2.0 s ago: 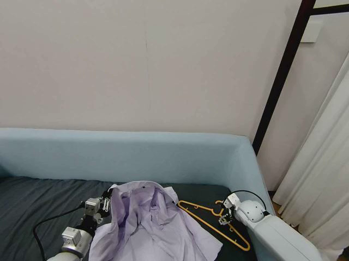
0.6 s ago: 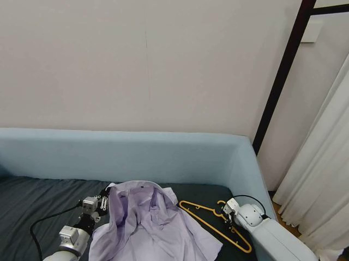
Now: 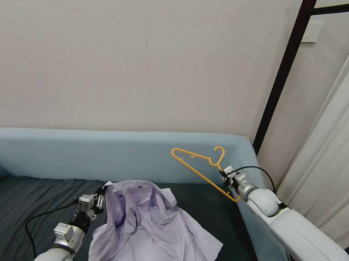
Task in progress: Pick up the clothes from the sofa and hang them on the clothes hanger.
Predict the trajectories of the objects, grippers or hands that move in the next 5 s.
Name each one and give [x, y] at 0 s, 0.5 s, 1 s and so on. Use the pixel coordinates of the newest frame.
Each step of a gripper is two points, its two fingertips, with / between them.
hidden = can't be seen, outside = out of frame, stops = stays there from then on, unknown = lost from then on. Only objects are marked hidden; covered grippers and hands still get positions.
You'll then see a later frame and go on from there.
lavender shirt: [152, 227] [151, 226] [151, 226] [151, 226] [151, 226] [148, 223] [150, 223] [148, 221] [150, 222] [144, 221] [143, 220]
orange clothes hanger: [206, 170] [184, 200] [168, 204] [159, 206] [159, 203] [155, 194] [160, 186] [155, 179] [156, 181] [148, 178] [145, 179]
robot's left gripper: [105, 185]/[105, 185] [107, 182]/[107, 182] [111, 180]/[111, 180] [115, 182]/[115, 182] [128, 197]/[128, 197] [118, 202]/[118, 202] [108, 191]/[108, 191] [123, 195]/[123, 195] [115, 185]/[115, 185] [123, 190]/[123, 190] [118, 187]/[118, 187]
robot's right gripper: [222, 171]/[221, 171] [204, 194]/[203, 195] [184, 201]/[184, 202] [180, 202]/[179, 203] [172, 196]/[171, 197] [172, 186]/[171, 187] [178, 179]/[177, 180] [172, 174]/[172, 175] [171, 175]/[171, 175] [168, 174]/[167, 175] [160, 171]/[159, 172]

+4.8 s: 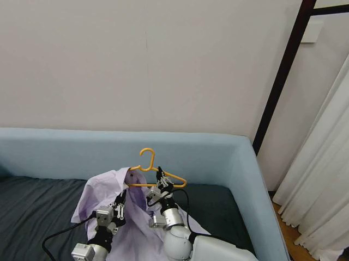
lavender shirt: [139, 220] [148, 221] [143, 224] [143, 224] [140, 225] [137, 223] [140, 222] [141, 224] [141, 226] [138, 228] [135, 229]
orange clothes hanger: [142, 175] [148, 186] [141, 188] [137, 190] [138, 190] [139, 186] [146, 181] [146, 184] [141, 188] [130, 191] [119, 195]
robot's left gripper: [123, 192]/[123, 192] [116, 183]/[116, 183] [125, 194]/[125, 194] [128, 191]/[128, 191] [135, 207]/[135, 207] [127, 206]/[128, 207] [110, 207]/[125, 214] [99, 176]/[120, 190] [102, 184]/[110, 206] [93, 188]/[99, 206] [100, 193]/[106, 209]
robot's right gripper: [159, 169]/[158, 170] [164, 179]/[163, 179] [155, 179]/[155, 180] [151, 181]/[151, 182] [152, 181]/[152, 182] [153, 177]/[152, 177] [162, 172]/[162, 173] [166, 175]/[166, 176] [157, 179]/[157, 179] [145, 181]/[144, 182] [134, 183]/[133, 183]

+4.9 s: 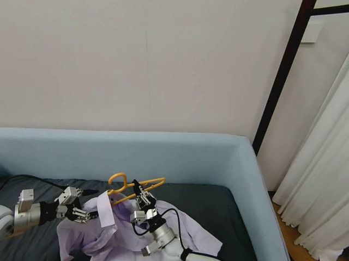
orange clothes hanger: [119, 195] [116, 196] [114, 196] [113, 195] [111, 192] [110, 190] [110, 192] stops
robot's left gripper: [97, 193]/[104, 210] [105, 194]/[108, 201] [105, 201]/[105, 201] [102, 200]/[103, 200] [102, 198]/[102, 199] [101, 194]/[101, 194] [99, 197]/[99, 198] [98, 199]/[99, 199] [99, 198]/[99, 198] stops
robot's right gripper: [136, 182]/[135, 183] [130, 186]/[129, 187] [128, 186]/[128, 187] [126, 183]/[124, 185] [129, 183]/[118, 195] [154, 194]/[138, 212] [170, 192]/[157, 201] [169, 197]/[157, 207] [167, 203]/[161, 210] [161, 208]/[160, 208] [164, 197]/[164, 197]

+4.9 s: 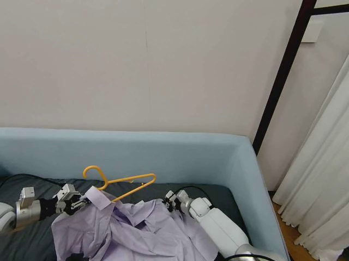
lavender shirt: [133, 228] [130, 225] [127, 221] [123, 216] [118, 210] [116, 206] [121, 198] [124, 192] [128, 193] [136, 195] [144, 197]
orange clothes hanger: [107, 191] [105, 197] [103, 202] [101, 197] [98, 190] [98, 177] [104, 156] [106, 149] [112, 149] [126, 151] [139, 152]
robot's left gripper: [98, 196]/[98, 196] [94, 201]/[94, 202] [91, 207]/[91, 207] [90, 197]/[90, 198] [86, 191]/[86, 191] [85, 180]/[86, 180] [95, 160]/[95, 160] [101, 151]/[101, 151] [95, 153]/[96, 153] [103, 157]/[103, 157] [131, 156]/[131, 156]
robot's right gripper: [164, 202]/[164, 202] [173, 181]/[173, 181] [175, 165]/[175, 165] [172, 153]/[172, 153] [172, 144]/[172, 144] [168, 153]/[168, 153] [149, 195]/[149, 195] [147, 207]/[147, 208] [160, 201]/[159, 215] [166, 144]/[151, 156] [162, 128]/[143, 143]

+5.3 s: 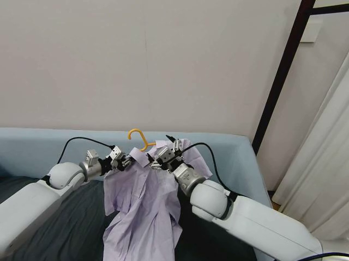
lavender shirt: [149, 198] [149, 199] [149, 199] [149, 197] [148, 196] [146, 195] [141, 194] [142, 200] [143, 204] stops
orange clothes hanger: [147, 153] [147, 154] [146, 154] [145, 152] [142, 149] [138, 145] [130, 143] [132, 156] [135, 161] [138, 164] [140, 166]
robot's left gripper: [138, 155]/[138, 156] [138, 157]/[138, 158] [137, 155]/[137, 156] [136, 154]/[136, 154] [133, 147]/[133, 148] [128, 144]/[129, 144] [121, 141]/[121, 141] [123, 151]/[123, 151] [131, 160]/[131, 160] [132, 159]/[132, 160] [134, 160]/[134, 161]
robot's right gripper: [166, 137]/[149, 153] [161, 139]/[148, 152] [162, 147]/[158, 151] [158, 148]/[158, 149] [142, 154]/[142, 154] [134, 155]/[129, 159] [128, 149]/[115, 167] [163, 129]/[150, 142] [161, 148]/[154, 164] [162, 156]/[157, 171] [160, 165]/[158, 172]

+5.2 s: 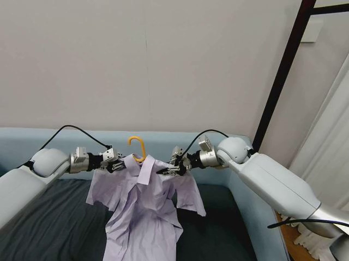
lavender shirt: [145, 206] [145, 205] [144, 202] [143, 198] [148, 192] [152, 184] [152, 178] [152, 172] [152, 166] [154, 164] [156, 157]
orange clothes hanger: [141, 166] [141, 165] [143, 159] [143, 154] [149, 143] [152, 132] [151, 125] [149, 119] [147, 114] [152, 113] [155, 106]
robot's left gripper: [135, 160]/[135, 160] [135, 159]/[135, 160] [129, 146]/[133, 157] [108, 136]/[116, 155] [96, 132]/[111, 142] [109, 154]/[131, 163] [106, 145]/[129, 152] [119, 139]/[134, 144] [125, 143]/[127, 143] [122, 132]/[122, 132] [116, 108]/[116, 108]
robot's right gripper: [160, 169]/[159, 172] [160, 169]/[160, 170] [163, 166]/[162, 167] [166, 164]/[165, 164] [170, 153]/[170, 153] [175, 143]/[175, 144] [169, 130]/[169, 130] [169, 127]/[169, 127] [171, 125]/[170, 125] [174, 124]/[174, 124] [176, 110]/[176, 111]

